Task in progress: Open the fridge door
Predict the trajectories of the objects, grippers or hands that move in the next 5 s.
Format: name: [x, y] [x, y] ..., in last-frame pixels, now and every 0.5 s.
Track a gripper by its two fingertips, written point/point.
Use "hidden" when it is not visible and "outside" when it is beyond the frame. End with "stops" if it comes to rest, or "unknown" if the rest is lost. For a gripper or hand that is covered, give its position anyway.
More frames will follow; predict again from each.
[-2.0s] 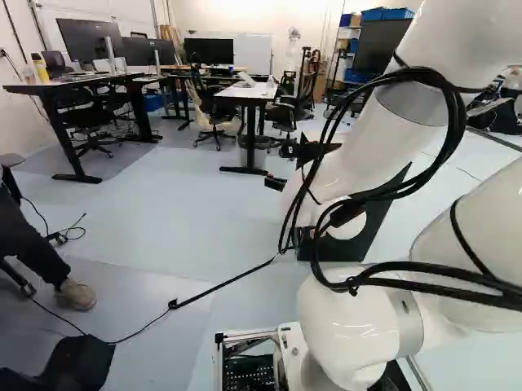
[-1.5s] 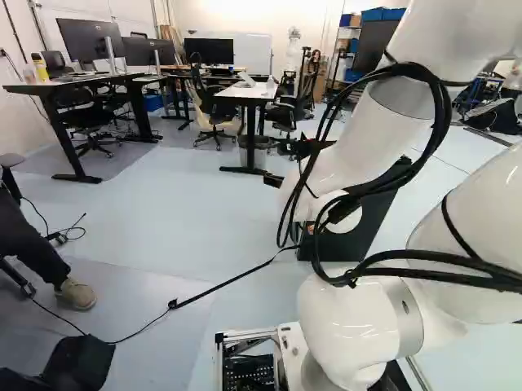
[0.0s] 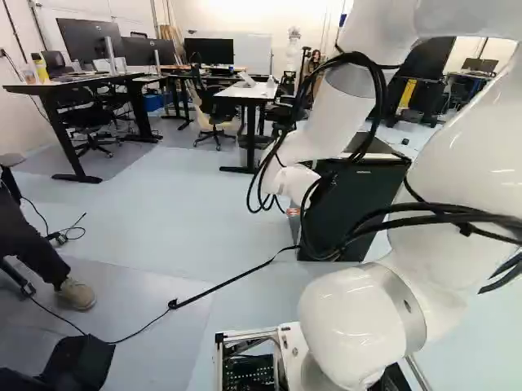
robot gripper: [282, 173]/[294, 150] [292, 174]/[301, 151] [299, 175]/[306, 152] [302, 177]/[308, 152] [301, 181]/[308, 155] [302, 181]/[309, 156] [305, 179]/[311, 155] [309, 178]/[314, 155] [317, 177]/[321, 154] [323, 175]/[326, 153] [324, 175]/[328, 154]

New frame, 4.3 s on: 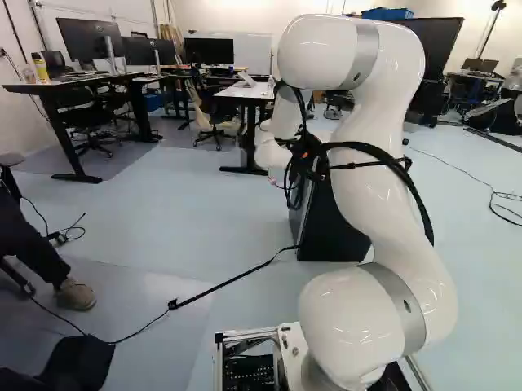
black mini fridge door: [346, 209] [346, 209] [346, 209] [346, 209] [346, 209] [346, 209] [348, 213] [351, 217] [356, 222] [364, 228] [373, 234]
robot gripper: [321, 175]/[325, 153] [325, 174]/[328, 153] [324, 176]/[327, 155] [325, 175]/[328, 155] [325, 175]/[329, 155] [326, 174]/[329, 155] [332, 177]/[335, 157] [340, 182]/[343, 162] [350, 189]/[354, 169] [364, 198]/[367, 179] [378, 205]/[382, 185]

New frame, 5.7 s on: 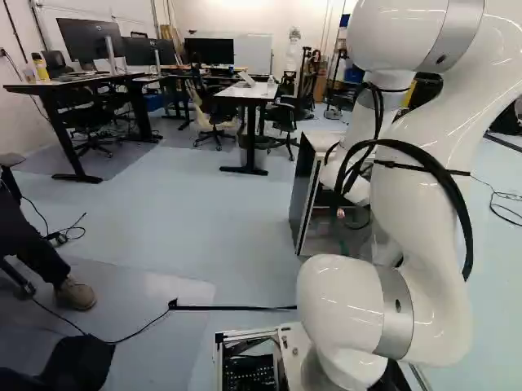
black mini fridge door: [386, 240] [391, 242] [396, 243] [407, 244] [416, 244] [422, 243] [423, 243] [429, 242] [432, 241] [435, 240] [436, 239]
black cable with strap: [174, 306] [177, 308] [178, 309] [183, 311] [189, 313] [193, 314] [195, 314] [202, 318] [210, 320] [218, 323] [223, 324]
robot gripper: [398, 212]/[402, 192] [402, 212]/[406, 192] [413, 212]/[417, 192] [429, 212]/[433, 193] [440, 212]/[445, 194] [444, 212]/[448, 194] [441, 211]/[445, 193] [449, 210]/[454, 194] [457, 211]/[461, 196] [464, 211]/[469, 199] [468, 212]/[474, 200]

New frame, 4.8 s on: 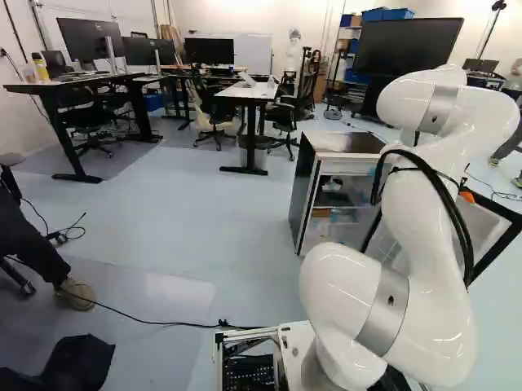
robot gripper: [468, 212]/[474, 200] [466, 210]/[472, 197] [461, 206]/[467, 192] [451, 201]/[456, 184] [441, 200]/[446, 182] [432, 201]/[437, 181] [418, 200]/[423, 179] [399, 196]/[405, 174] [380, 191]/[387, 169] [329, 181]/[338, 157] [288, 171]/[301, 147]

